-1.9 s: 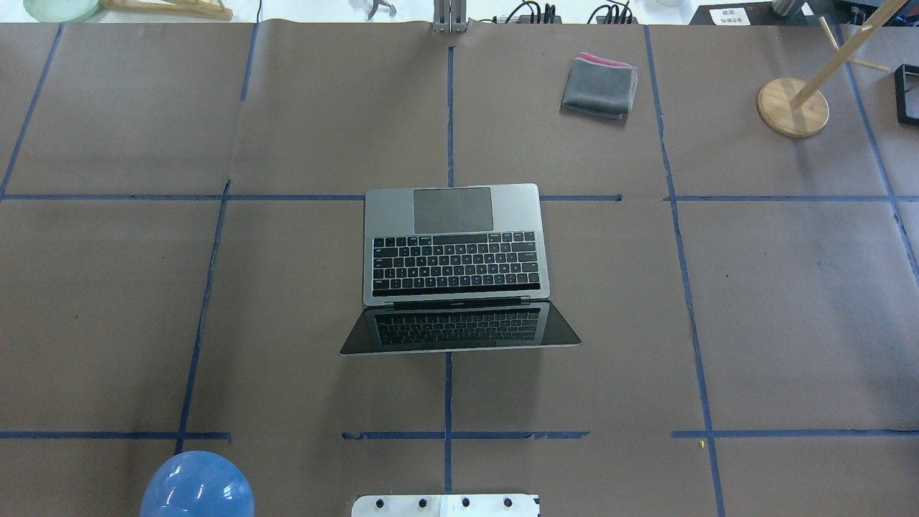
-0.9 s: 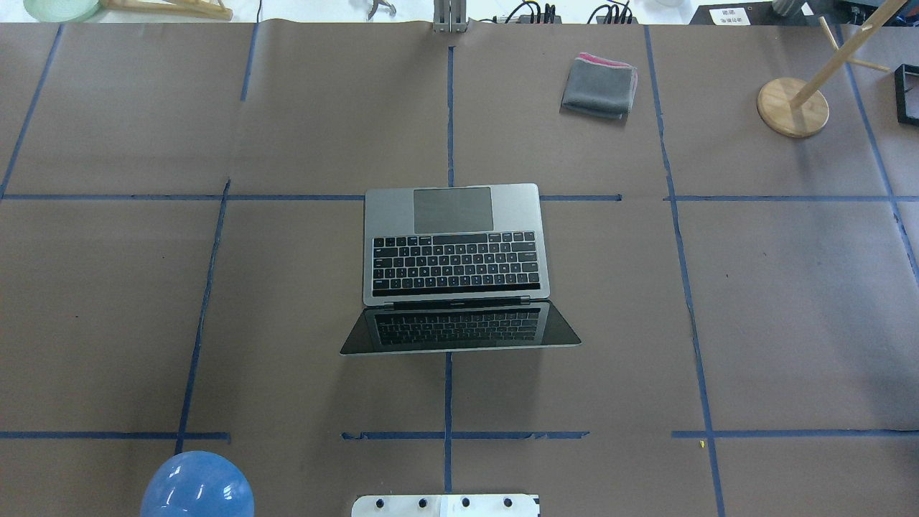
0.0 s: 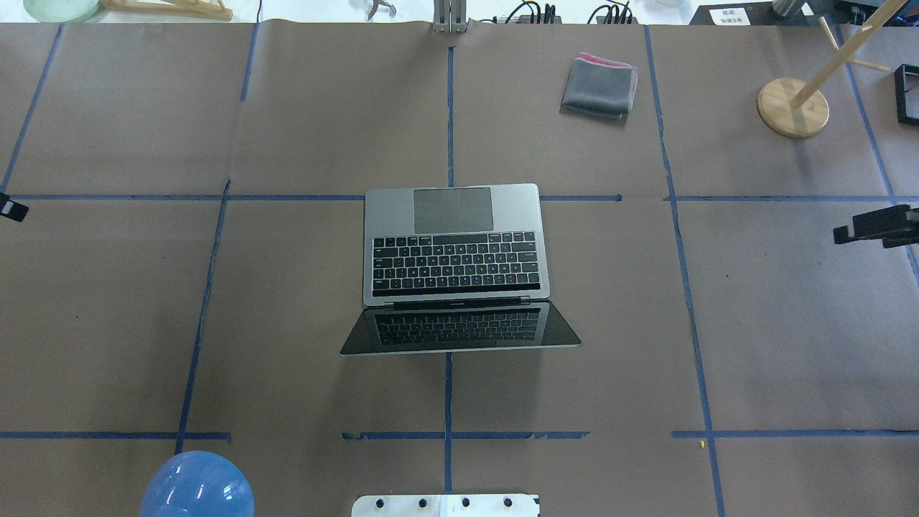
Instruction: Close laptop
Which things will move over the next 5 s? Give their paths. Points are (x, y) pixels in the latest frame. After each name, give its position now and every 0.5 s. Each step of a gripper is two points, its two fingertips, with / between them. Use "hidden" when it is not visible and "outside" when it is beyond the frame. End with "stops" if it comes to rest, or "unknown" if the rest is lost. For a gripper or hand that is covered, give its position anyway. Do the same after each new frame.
silver laptop: (458, 271) (458, 271) (458, 271) (458, 271) (458, 271) (458, 271) (458, 271) (458, 271) (458, 265) (457, 253) (457, 246)
robot's left gripper: outside/(18, 214) (91, 255)/(131, 263) (181, 287)/(211, 295) (252, 325)/(256, 326) (297, 364)/(298, 365) (342, 379)/(342, 379) (347, 380)/(348, 380) (348, 380)/(349, 380) (346, 363)/(346, 363) (345, 340)/(346, 340) (351, 307)/(352, 307)
robot's right gripper: (839, 237)/(884, 240) (757, 271)/(793, 277) (696, 319)/(717, 322) (662, 370)/(662, 370) (639, 408)/(639, 408) (606, 390)/(606, 390) (587, 377)/(587, 377) (578, 364)/(578, 364) (571, 349)/(571, 349) (555, 323)/(555, 323) (555, 302)/(555, 302)

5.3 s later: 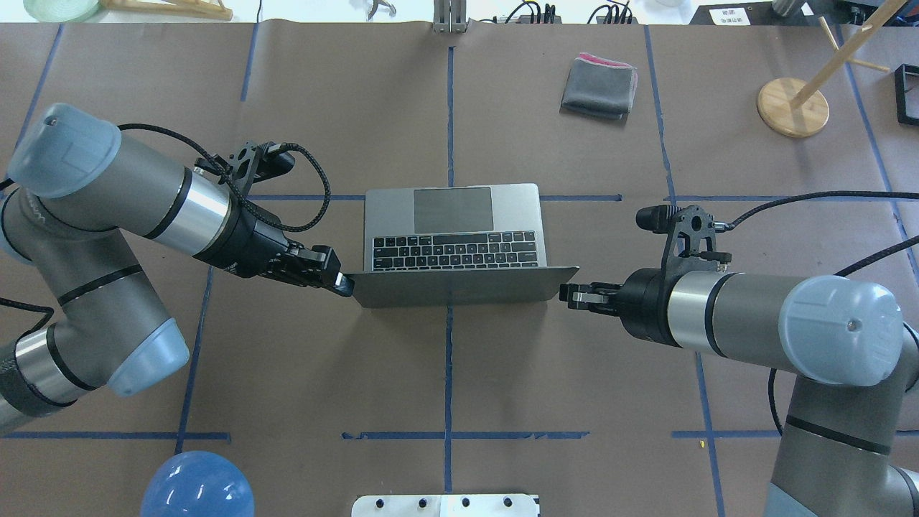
robot's left gripper: (350, 290)/(351, 290) (348, 279)/(349, 279) (355, 256)/(355, 256) (355, 236)/(355, 235) (363, 218)/(364, 218) (363, 209)/(363, 209) (364, 218)/(365, 218) (364, 213)/(365, 213) (322, 190)/(340, 186) (173, 154)/(216, 156) outside
robot's right gripper: (559, 293)/(559, 293) (560, 276)/(560, 276) (551, 241)/(551, 241) (541, 213)/(541, 213) (540, 199)/(540, 199) (538, 199)/(538, 199) (531, 204)/(531, 204) (528, 197)/(528, 197) (556, 178)/(574, 182) (679, 159)/(728, 158) (868, 171)/(916, 163)

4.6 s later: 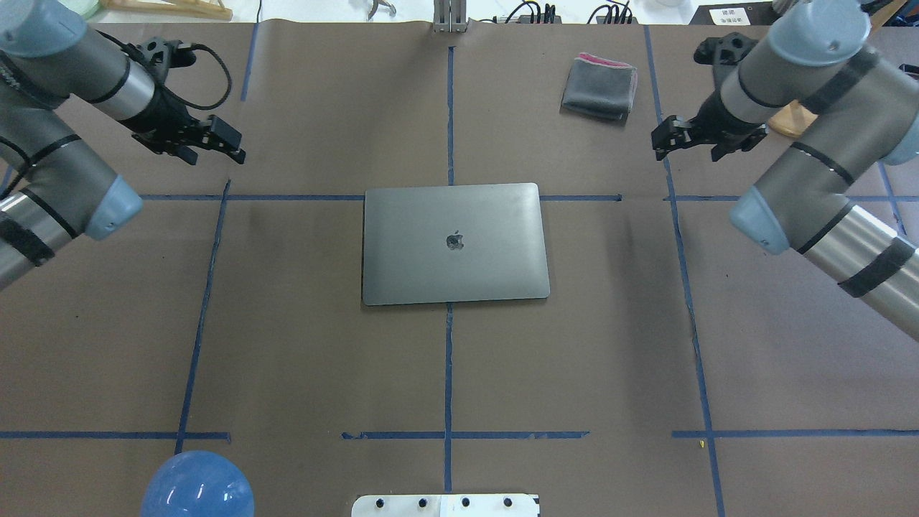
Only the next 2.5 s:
robot's left gripper: (147, 148)/(191, 152) outside outside outside stops
robot's right gripper: (703, 159)/(754, 156) (886, 176)/outside outside outside outside outside

